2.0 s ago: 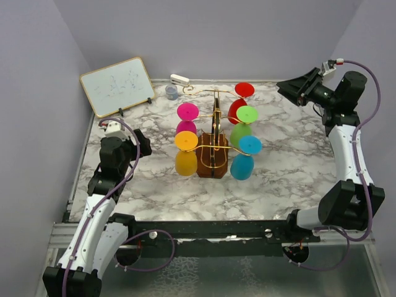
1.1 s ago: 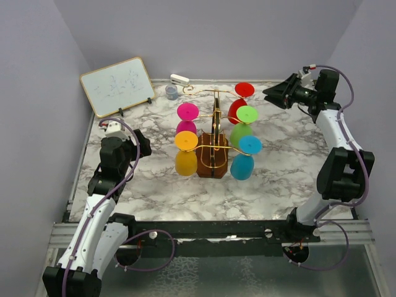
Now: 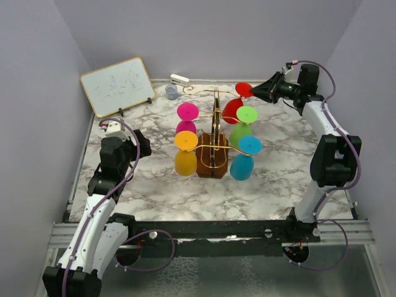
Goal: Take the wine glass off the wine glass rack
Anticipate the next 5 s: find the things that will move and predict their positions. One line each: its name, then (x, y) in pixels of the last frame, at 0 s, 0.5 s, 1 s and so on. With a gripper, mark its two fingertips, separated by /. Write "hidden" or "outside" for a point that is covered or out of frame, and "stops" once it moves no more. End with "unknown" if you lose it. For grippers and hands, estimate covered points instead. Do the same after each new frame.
red wine glass: (236, 105) (242, 101) (245, 96) (239, 88) (234, 81) (203, 60) (231, 74) (193, 102) (184, 125) (175, 143) (170, 147)
robot's left gripper: (127, 144)/(147, 140) (127, 144)/(147, 140) (127, 144)/(147, 140) (128, 144)/(147, 140) (128, 144)/(147, 140) (128, 145)/(145, 140) (133, 117)/(144, 114) (147, 133)/(155, 129) (135, 113)/(146, 110) (138, 130)/(150, 127) (140, 141)/(151, 138)
robot's right gripper: (250, 92)/(250, 94) (251, 89)/(251, 89) (253, 87)/(253, 87) (249, 89)/(249, 90) (240, 74)/(240, 75) (205, 62)/(205, 61) (232, 112)/(232, 111) (193, 137)/(193, 137) (193, 160)/(193, 160) (189, 172)/(188, 172) (183, 179)/(183, 178)

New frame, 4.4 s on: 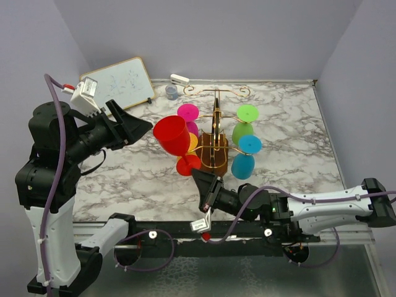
red wine glass: (176, 142) (171, 146) (166, 151) (160, 151) (130, 97) (118, 93) (118, 124) (122, 129) stops
robot's left gripper: (139, 128)/(151, 124) (139, 139)/(151, 136) (142, 148)/(153, 145) (145, 144)/(145, 144) (105, 93)/(105, 93) (106, 80)/(106, 80) (103, 126)/(103, 126) (105, 124)/(106, 123) (106, 125)/(111, 123) (97, 119)/(105, 116) (120, 136)/(126, 134)
robot's right gripper: (190, 170)/(190, 170) (183, 179)/(183, 179) (180, 181)/(180, 181) (185, 179)/(183, 177) (188, 170)/(187, 165) (182, 149)/(186, 141) (192, 73)/(209, 60) (220, 101)/(235, 93) (220, 115)/(235, 107) (221, 116)/(236, 108) (214, 66)/(223, 63)

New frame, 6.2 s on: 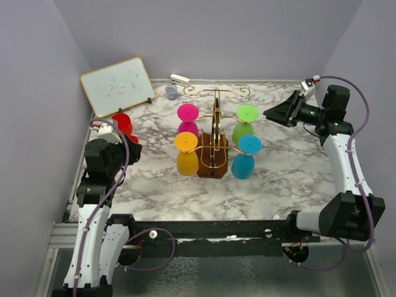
green wine glass: (244, 126) (244, 126) (243, 126) (246, 123) (249, 120) (249, 120) (246, 122) (241, 119) (249, 100) (238, 69) (187, 110)
robot's left gripper: (134, 146)/(140, 145) (134, 146)/(140, 145) (134, 146)/(140, 145) (134, 146)/(140, 145) (134, 147)/(140, 145) (135, 147)/(140, 146) (135, 147)/(141, 146) (135, 147)/(141, 146) (135, 147)/(141, 146) (135, 147)/(141, 146) (118, 92)/(130, 87)
robot's right gripper: (264, 113)/(266, 116) (254, 115)/(256, 118) (254, 113)/(255, 115) (255, 112)/(255, 112) (256, 109)/(256, 110) (257, 112)/(257, 112) (254, 115)/(254, 115) (248, 108)/(248, 108) (255, 97)/(256, 97) (228, 71)/(229, 70) (183, 162)/(183, 162)

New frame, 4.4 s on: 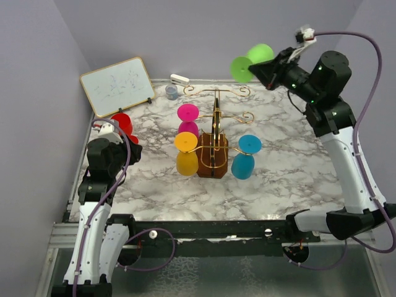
green wine glass: (252, 62) (188, 99) (182, 146) (177, 161) (175, 167) (172, 172) (164, 162) (150, 123) (149, 108) (149, 117) (150, 117)
robot's left gripper: (135, 147)/(141, 146) (118, 90)/(130, 86) (141, 117)/(150, 113) (146, 146)/(154, 144) (148, 157)/(157, 154) (151, 162)/(158, 160) (148, 162)/(148, 162) (129, 105)/(129, 105) (130, 103)/(130, 103) (136, 114)/(136, 114) (137, 109)/(138, 109)
robot's right gripper: (249, 66)/(250, 66) (182, 146)/(182, 145) (191, 180)/(191, 180) (190, 189)/(190, 189) (188, 193)/(188, 193) (186, 196)/(186, 196) (189, 199)/(185, 196) (202, 215)/(198, 210) (211, 219)/(208, 213) (219, 219)/(217, 212) (221, 218)/(220, 212)

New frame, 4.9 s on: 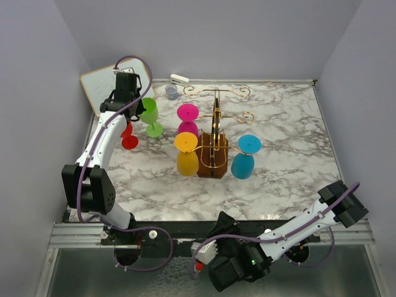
blue wine glass: (246, 158) (246, 158) (246, 158) (246, 158) (246, 158) (246, 158) (246, 158) (246, 157) (248, 153) (250, 149) (250, 148)
robot's left gripper: (136, 109)/(136, 109) (138, 114)/(141, 114) (129, 108)/(133, 106) (116, 137)/(120, 135) (121, 150)/(125, 149) (123, 150)/(127, 149) stops
robot's right gripper: (221, 219)/(220, 212) (221, 218)/(220, 211) (215, 219)/(215, 212) (192, 124)/(203, 112) (279, 67)/(285, 68) (270, 124)/(273, 127) (263, 143)/(266, 146) (261, 144)/(262, 146) (253, 144)/(254, 145) (255, 143)/(255, 143) (257, 142)/(257, 142)

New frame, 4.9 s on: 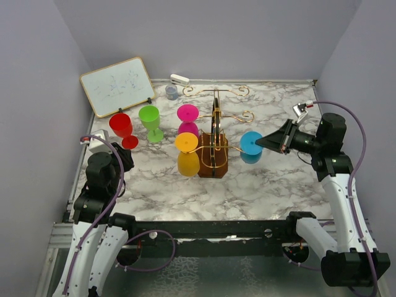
blue wine glass: (251, 148) (250, 151) (249, 153) (246, 147) (252, 131) (264, 84) (223, 86) (197, 156) (189, 173) stops
robot's left gripper: (124, 151)/(129, 150) (125, 151)/(129, 150) (125, 152)/(129, 150) (125, 152)/(129, 150) (125, 152)/(129, 150) (126, 152)/(132, 150) (139, 113)/(145, 111) (150, 134)/(155, 133) (157, 152)/(162, 151) (163, 168)/(167, 166) (164, 171)/(169, 169)
robot's right gripper: (257, 141)/(257, 141) (257, 144)/(257, 145) (255, 145)/(255, 145) (253, 139)/(253, 140) (255, 124)/(256, 125) (262, 91)/(263, 91) (225, 122)/(225, 120) (211, 188)/(211, 188) (211, 196)/(210, 196) (207, 193)/(207, 193) (207, 193)/(206, 193)

